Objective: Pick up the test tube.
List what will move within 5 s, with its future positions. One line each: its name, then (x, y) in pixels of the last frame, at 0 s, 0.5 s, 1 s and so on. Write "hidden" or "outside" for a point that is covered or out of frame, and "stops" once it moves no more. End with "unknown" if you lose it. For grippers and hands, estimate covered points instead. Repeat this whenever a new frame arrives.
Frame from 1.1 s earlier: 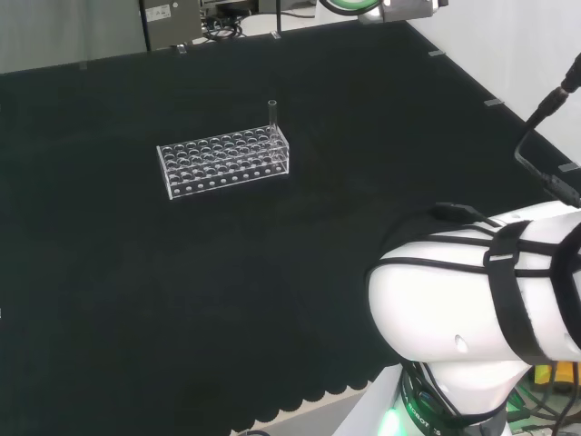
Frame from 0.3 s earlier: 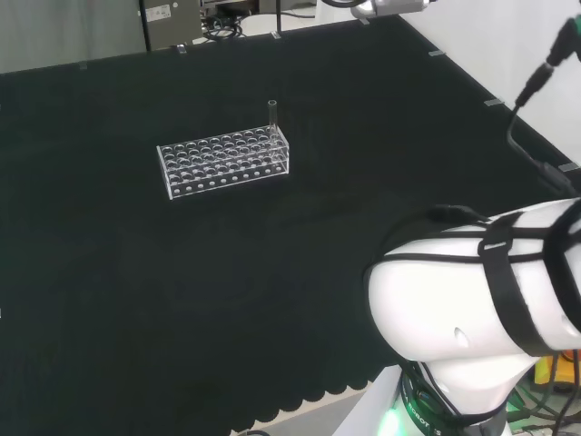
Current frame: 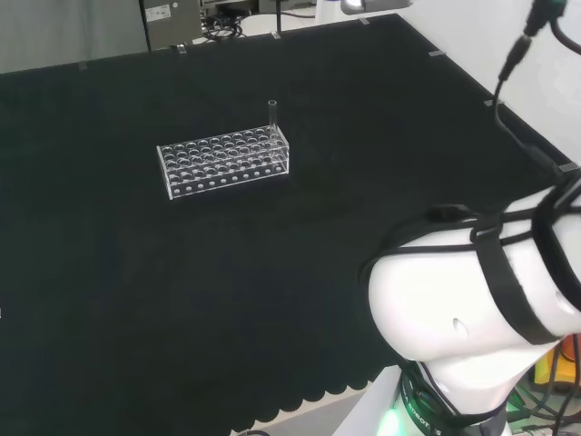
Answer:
robot's hand: outside outside (282, 26) (278, 58) (274, 86) (270, 102) (272, 115) (274, 116) (271, 118) (263, 119) (259, 103)

